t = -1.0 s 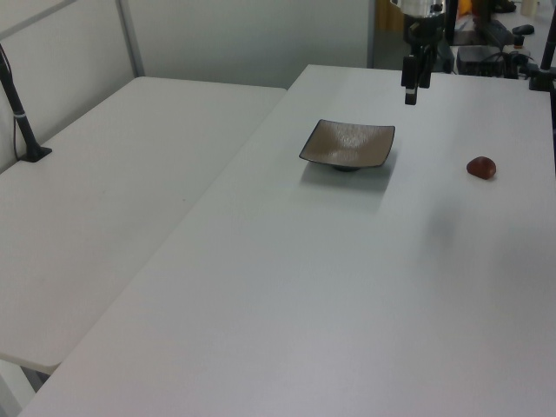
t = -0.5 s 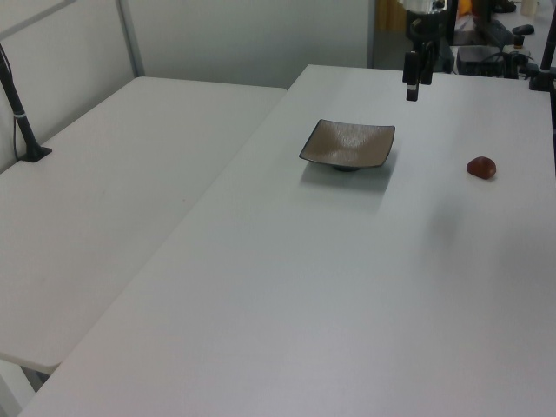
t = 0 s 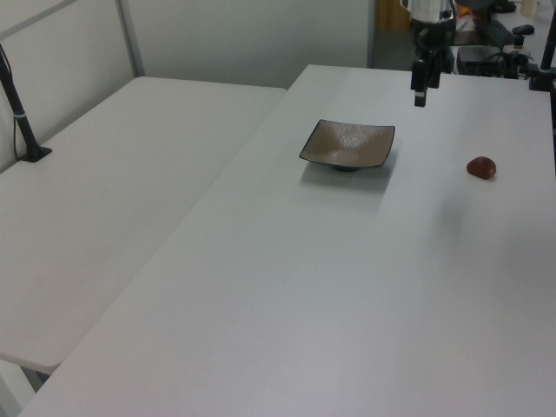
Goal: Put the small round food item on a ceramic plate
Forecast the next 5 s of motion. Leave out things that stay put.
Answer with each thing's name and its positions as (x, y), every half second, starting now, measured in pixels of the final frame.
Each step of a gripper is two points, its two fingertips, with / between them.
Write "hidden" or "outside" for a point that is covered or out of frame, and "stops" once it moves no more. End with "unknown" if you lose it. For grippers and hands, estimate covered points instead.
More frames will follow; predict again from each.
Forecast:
small round reddish-brown food item: (481, 168) (481, 168) (481, 168) (481, 168) (481, 166) (457, 138) (405, 120) (360, 134) (354, 140) stops
gripper: (432, 89)/(419, 106) (460, 109)/(446, 127) (477, 132)/(465, 149) (483, 151)/(472, 169) (478, 164)/(476, 168) (456, 138)/(454, 140) (399, 115)/(397, 117) (357, 131)/(354, 133) (350, 139)/(341, 142) (358, 131)/(334, 139) (364, 126)/(341, 135)

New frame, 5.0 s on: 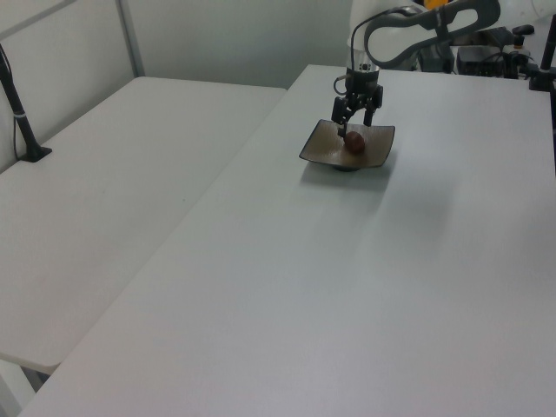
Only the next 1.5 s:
gripper: (367, 125)/(344, 135) (404, 107)/(387, 122) (432, 94)/(419, 113) (431, 98)/(418, 113)

